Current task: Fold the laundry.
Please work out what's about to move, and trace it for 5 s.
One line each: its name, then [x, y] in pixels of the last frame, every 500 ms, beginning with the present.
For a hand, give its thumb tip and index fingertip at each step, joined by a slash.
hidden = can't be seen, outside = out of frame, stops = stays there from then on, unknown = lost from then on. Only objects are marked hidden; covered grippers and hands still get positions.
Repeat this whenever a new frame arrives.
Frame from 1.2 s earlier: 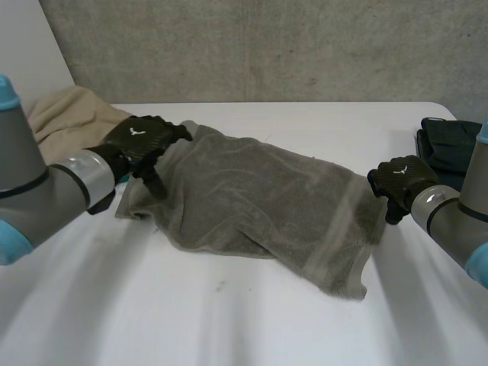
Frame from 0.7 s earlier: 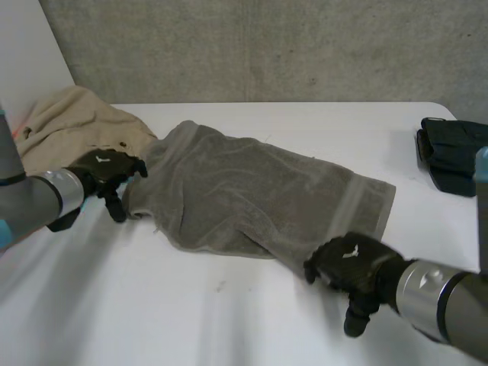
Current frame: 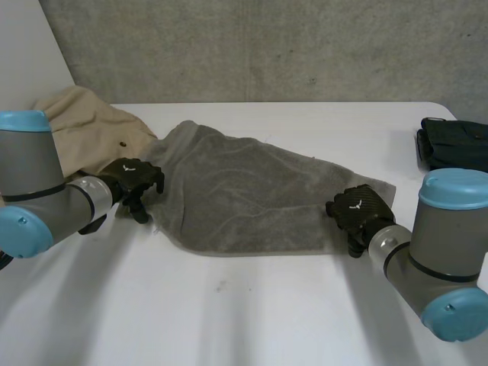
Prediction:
gray towel: [250, 195] [281, 193] [332, 191] [310, 212] [299, 204] [274, 100] [255, 143] [259, 179] [265, 210] [260, 165] [247, 80]
left black-gloved robot hand: [143, 220]/[160, 191] [123, 182]/[134, 164] [95, 120]/[101, 109] [136, 210]/[155, 179] [155, 206]/[175, 175] outside [140, 158]/[148, 151] [133, 172]/[141, 161] [111, 215]/[122, 200] [85, 264]/[99, 249] outside
right black-gloved robot hand: [355, 254]/[330, 213] [392, 210]/[372, 180] [456, 140]/[443, 120] [430, 178]/[417, 161] [417, 177]/[404, 162] outside [368, 200]/[358, 184] [375, 209]/[364, 193] [406, 245]/[383, 226] [444, 288]/[405, 264] outside

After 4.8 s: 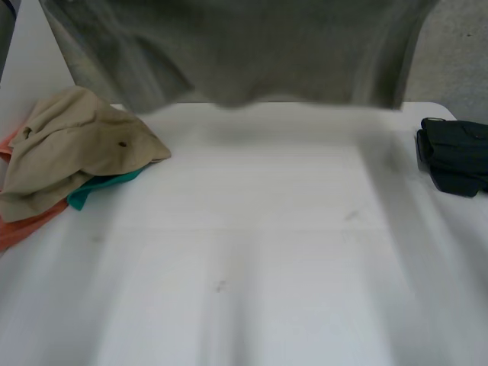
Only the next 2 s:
gray towel: [244, 42] [252, 137] [255, 175] stops
left black-gloved robot hand: outside [116, 210]/[125, 195] [132, 221]/[152, 186] [148, 213]/[164, 182] [114, 204]/[120, 192]
right black-gloved robot hand: outside [384, 226]/[369, 205] [388, 220]/[375, 200] [391, 222]/[378, 202] [397, 218]/[384, 199]

